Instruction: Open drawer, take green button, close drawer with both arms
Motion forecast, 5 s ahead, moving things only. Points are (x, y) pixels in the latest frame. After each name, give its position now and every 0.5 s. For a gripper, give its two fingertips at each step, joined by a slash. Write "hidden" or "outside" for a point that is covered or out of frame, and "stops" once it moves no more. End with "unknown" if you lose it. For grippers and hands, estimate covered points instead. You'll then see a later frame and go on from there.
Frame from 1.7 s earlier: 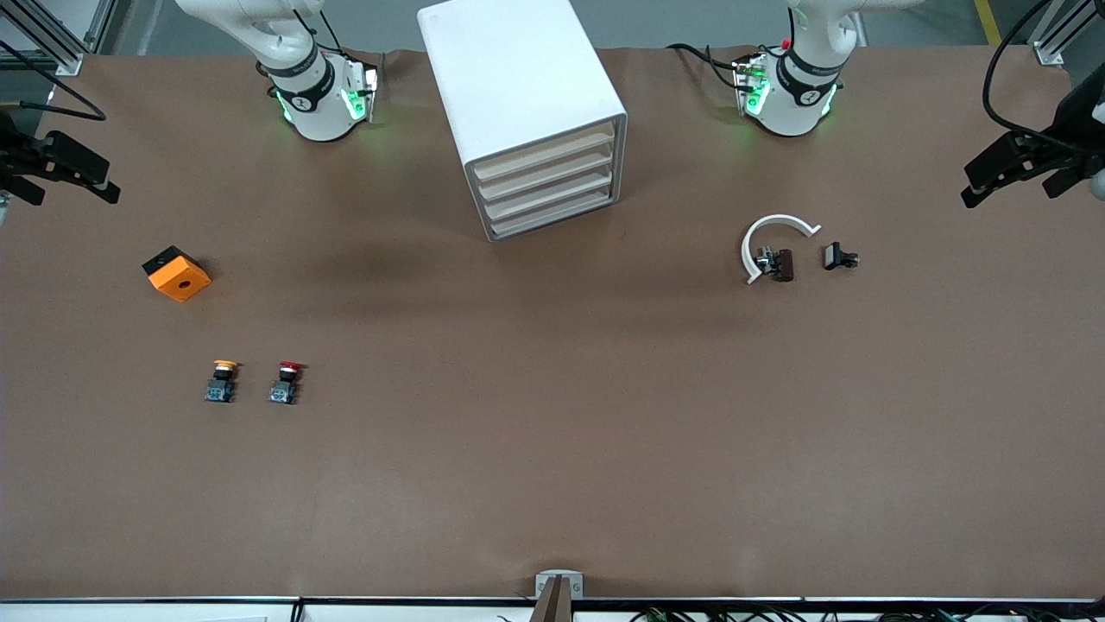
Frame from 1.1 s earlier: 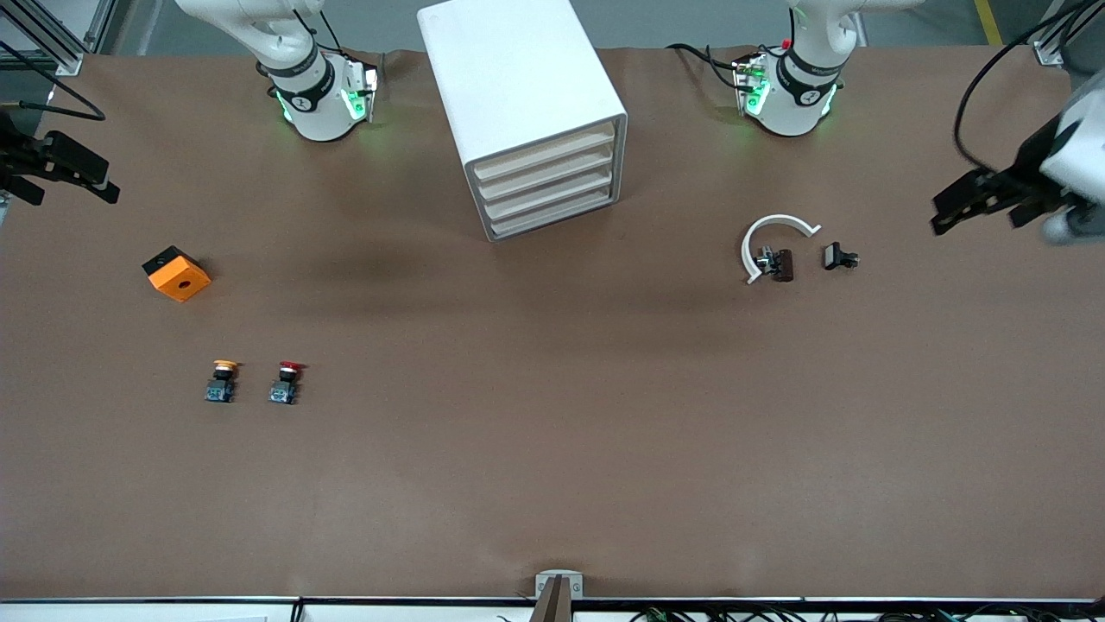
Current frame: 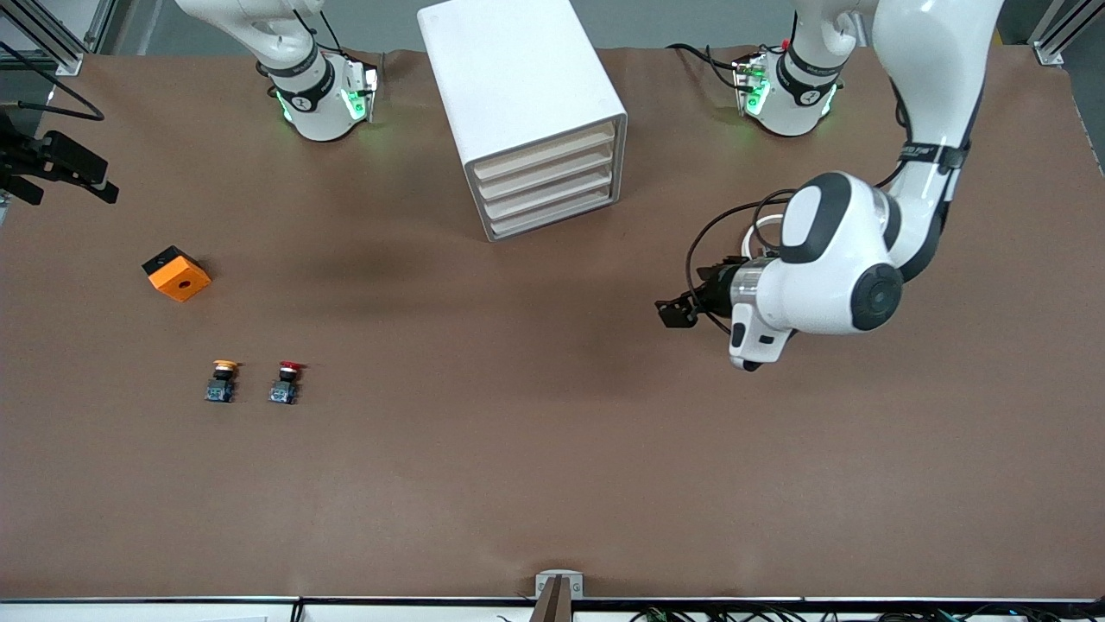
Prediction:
white drawer: (539, 169) (539, 169) (539, 169) (539, 169) (539, 169) (539, 169) (539, 169) (539, 170) (543, 179) (552, 198) (561, 216)
green push button: hidden hidden hidden hidden hidden hidden hidden hidden (553, 190) (564, 210) (575, 230)
robot's left gripper: (659, 306)/(697, 275) (619, 301)/(642, 257) (611, 277)/(621, 233) (593, 256)/(602, 214) (561, 233)/(563, 198) (549, 218)/(547, 188) (550, 207)/(548, 183) (549, 189)/(549, 185) (559, 215)/(558, 211) (578, 247)/(578, 243) (590, 291)/(592, 263)
robot's right gripper: (44, 199)/(114, 197) (42, 198)/(112, 197) (31, 197)/(101, 197) (25, 202)/(95, 203) (66, 241)/(131, 242) (83, 272)/(144, 274) (81, 272)/(142, 274) (125, 264)/(182, 280) (221, 262)/(274, 285) (330, 265)/(380, 292) (437, 259)/(483, 286)

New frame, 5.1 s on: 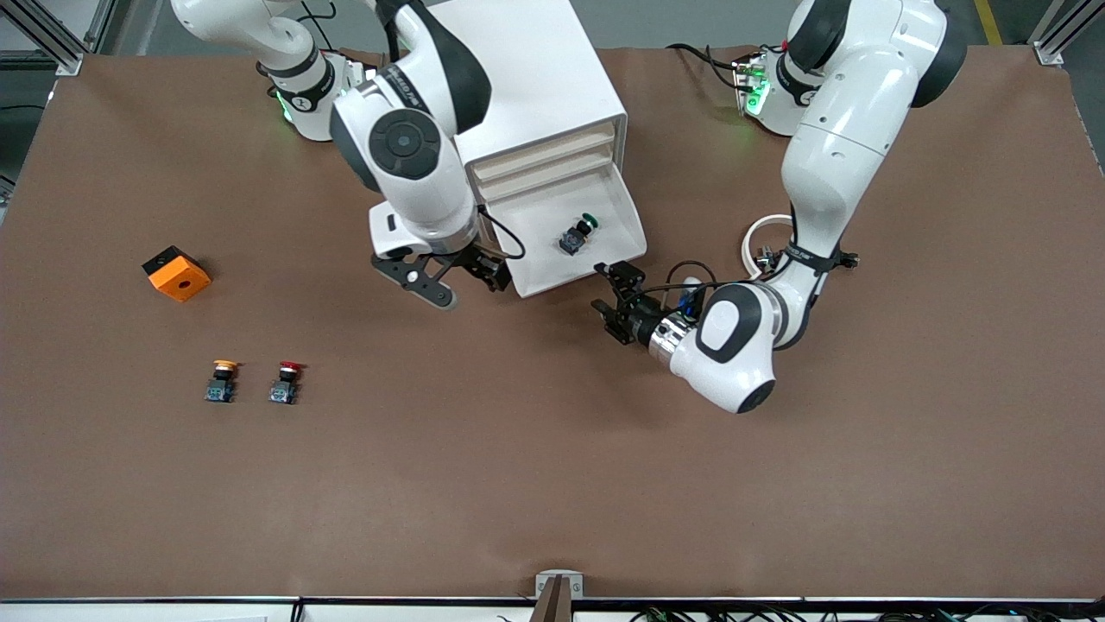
green push button: (577, 233) hidden hidden hidden hidden hidden hidden hidden hidden (450, 344) (374, 375)
robot's left gripper: (594, 301)/(596, 267) (657, 349)/(656, 303) (742, 339)/(754, 285) (815, 325)/(847, 273) (854, 309)/(902, 264) (851, 296)/(907, 266) (813, 274)/(868, 251) (800, 257)/(856, 235) (756, 291)/(806, 268) (671, 337)/(708, 310) (604, 303)/(639, 276)
robot's right gripper: (447, 259)/(493, 285) (511, 241)/(553, 267) (536, 239)/(575, 265) (542, 243)/(581, 267) (548, 237)/(586, 260) (549, 236)/(587, 259) (560, 239)/(581, 253) (565, 244)/(581, 255) (514, 307)/(533, 317) (420, 365)/(440, 372) (356, 394)/(377, 399)

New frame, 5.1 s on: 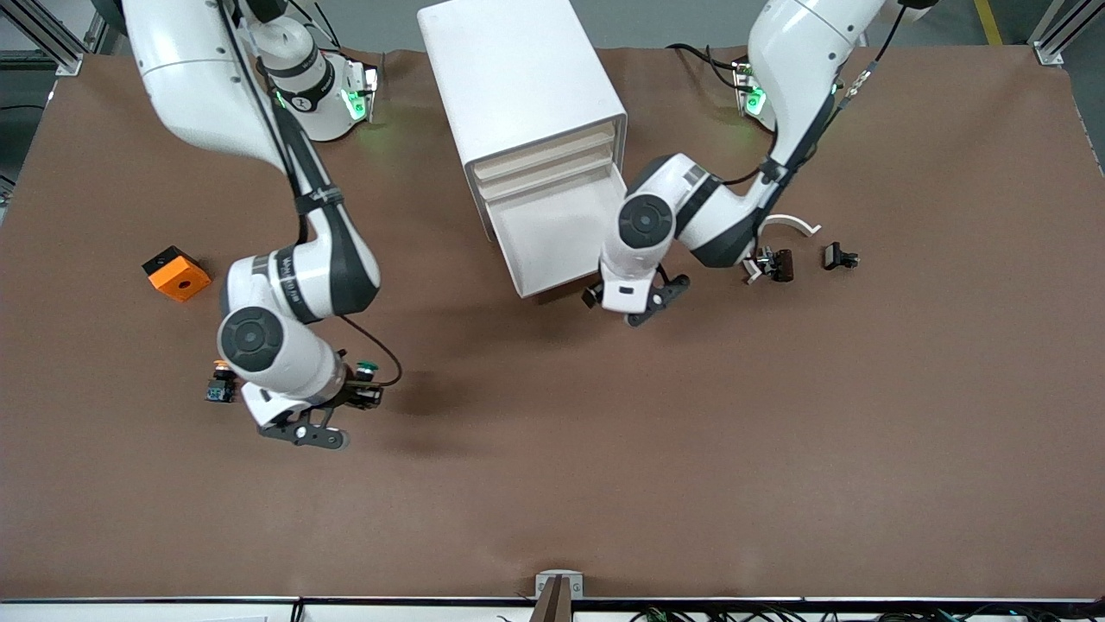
white drawer: (563, 219) (549, 191) (539, 169) stops
green push button: (361, 380) (343, 385) (328, 385) (335, 377) stops
robot's left gripper: (595, 296)/(630, 269) (559, 254)/(595, 229) (535, 222)/(570, 198) (534, 234)/(568, 208) (596, 321)/(629, 288) (699, 340)/(739, 305) (815, 319)/(864, 287) (897, 303)/(955, 274) (951, 269)/(1017, 247) (974, 203)/(1049, 191) (964, 173)/(1038, 162)
robot's right gripper: (344, 399)/(366, 403) (312, 403)/(333, 404) (314, 406)/(335, 407) (321, 392)/(341, 393) (321, 394)/(341, 395) (324, 389)/(344, 392) (303, 391)/(348, 396) (282, 389)/(330, 395) (217, 364)/(269, 369) (116, 308)/(174, 314) (90, 300)/(152, 305)

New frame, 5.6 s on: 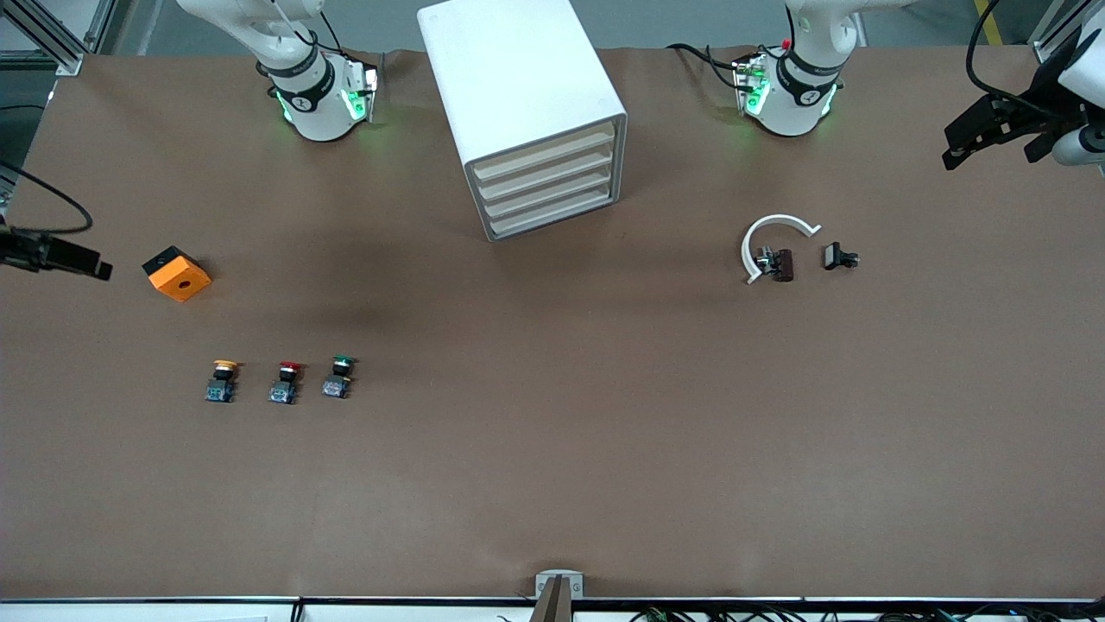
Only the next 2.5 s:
robot's right gripper: (44, 266)/(108, 274) outside/(53, 212) (5, 207)/(74, 212) (48, 197)/(115, 205) (57, 185)/(122, 192) (64, 181)/(129, 188)

